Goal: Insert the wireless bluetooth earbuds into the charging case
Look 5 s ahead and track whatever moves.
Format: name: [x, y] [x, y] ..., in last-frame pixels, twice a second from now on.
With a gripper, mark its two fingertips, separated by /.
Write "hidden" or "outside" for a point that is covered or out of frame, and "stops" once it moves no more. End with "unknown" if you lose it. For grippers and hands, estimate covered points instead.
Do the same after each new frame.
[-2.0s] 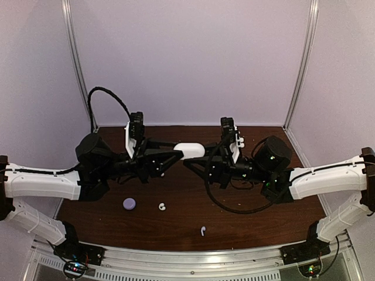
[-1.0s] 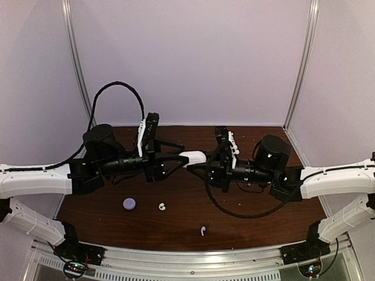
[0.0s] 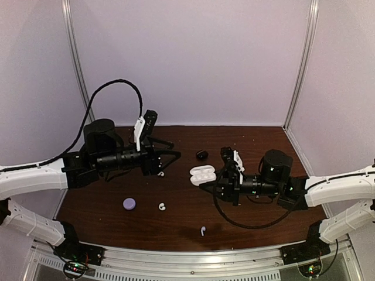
white charging case: [203, 175] [210, 174] [214, 173] [214, 174] [215, 174] [216, 174] [217, 174] [216, 178] [212, 187] [208, 195] [207, 197]
white earbud: [162, 207] [162, 207] [162, 207] [162, 207] [162, 207] [163, 205] [164, 202] [171, 201] [184, 200] [198, 199] [199, 199]
robot's left gripper: [173, 145]/[179, 154] [139, 160]/[148, 161] [147, 196]/[152, 197] [155, 205]/[160, 206] [158, 206]/[162, 207] [163, 205]/[167, 205] [166, 204]/[168, 205] [163, 182]/[163, 182] [179, 179]/[179, 180] [196, 197]/[196, 198] [198, 197]/[198, 198]
robot's right gripper: [200, 185]/[201, 180] [208, 183]/[209, 178] [211, 183]/[212, 178] [211, 184]/[212, 179] [212, 185]/[213, 179] [213, 184]/[214, 179] [214, 184]/[215, 179] [216, 189]/[216, 183] [212, 206]/[211, 199] [207, 207]/[206, 200] [206, 208]/[205, 201]

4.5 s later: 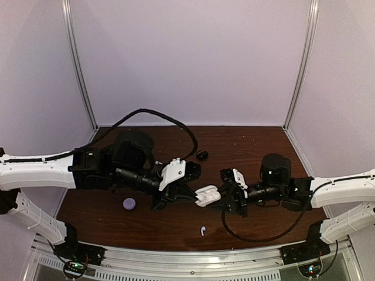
robot's left gripper: [196, 198]/[196, 199] [198, 197]/[198, 198] [196, 199]/[196, 199] [197, 199]/[197, 200] [198, 198]/[198, 204] [195, 193]/[195, 198] [195, 194]/[195, 196] [197, 197]/[197, 199] [191, 186]/[192, 193] [155, 156]/[157, 158] [152, 158]/[154, 160]

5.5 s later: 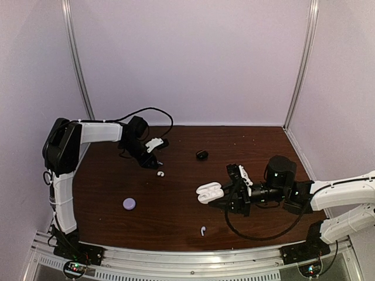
white earbud: [161, 174] [161, 174] [161, 174] [161, 174] [160, 175] [160, 177] [160, 176] [172, 157] [194, 173] [202, 177] [208, 180]
robot's left gripper: [156, 167]/[158, 169] [157, 167]/[158, 169] [160, 168]/[161, 170] [161, 170]/[162, 172] [161, 173]/[162, 175] [161, 174]/[161, 175] [159, 173]/[159, 173] [171, 151]/[171, 151] [194, 169]/[194, 169] [207, 179]/[207, 180] [212, 180]/[212, 180]

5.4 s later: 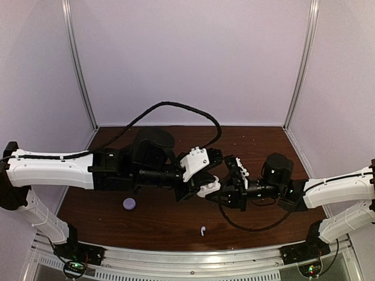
white earbud: [213, 182] [216, 182] [219, 184] [220, 186] [220, 182] stops
robot's left gripper: [214, 181]/[214, 181] [217, 182]/[217, 182] [220, 184]/[220, 184] [221, 187]/[221, 187] [219, 180]/[220, 186] [214, 179]/[215, 183] [218, 184]/[218, 185] [218, 184]/[219, 188] [194, 152]/[200, 173] [197, 168]/[199, 192] [208, 183]/[207, 204]
robot's right gripper: [206, 196]/[206, 190] [208, 195]/[208, 190] [211, 198]/[210, 192] [212, 200]/[212, 195] [212, 196]/[211, 190] [211, 196]/[210, 190] [211, 197]/[210, 191] [211, 198]/[210, 192] [211, 195]/[210, 189] stops

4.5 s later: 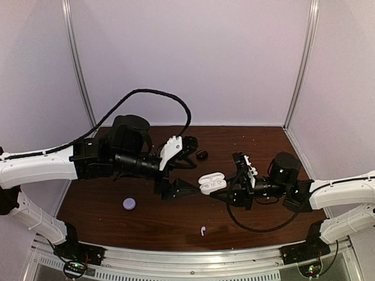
white charging case: [212, 183] [213, 184] [214, 184] [214, 182] [212, 180] [213, 178] [215, 174] [208, 170] stops
robot's left gripper: [196, 167]/[199, 191] [207, 183]/[206, 204] [212, 203]/[209, 220] [194, 164]/[199, 192] [202, 168]/[205, 191] [210, 172]/[211, 191] [210, 170]/[211, 183] [202, 163]/[205, 172] [205, 162]/[208, 166] [200, 159]/[210, 169] [159, 144]/[178, 153]
robot's right gripper: [211, 194]/[210, 188] [211, 195]/[210, 189] [211, 192]/[210, 187] [211, 189]/[210, 184] [209, 187]/[209, 183] [209, 187]/[208, 183] [216, 180]/[215, 171] [234, 169]/[237, 159] [242, 164]/[251, 154] [242, 164]/[252, 156] [237, 165]/[248, 160]

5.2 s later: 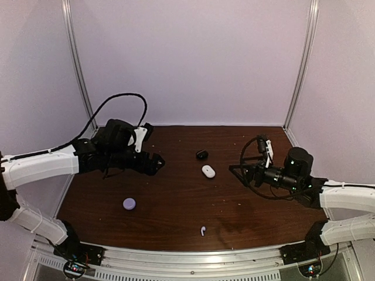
purple earbud: [203, 231] [203, 231] hidden hidden [200, 228] [200, 228] [200, 228] [200, 228] [197, 226] [193, 222] [191, 219]
robot's left gripper: [143, 156]/[164, 163] [125, 174]/[147, 178] [123, 177]/[145, 179] [119, 179]/[141, 179] [117, 197]/[138, 198] [116, 205]/[137, 205] [118, 205]/[139, 205] [119, 203]/[139, 203] [119, 203]/[139, 203] [118, 203]/[136, 202] [117, 203]/[136, 202]
robot's right gripper: [230, 168]/[240, 161] [214, 220]/[220, 211] [205, 239]/[208, 235] [173, 222]/[176, 220] [184, 214]/[188, 210] [193, 205]/[197, 200] [207, 227]/[210, 222] [207, 235]/[211, 230] [191, 228]/[194, 224] [179, 203]/[183, 199] [195, 212]/[201, 203]

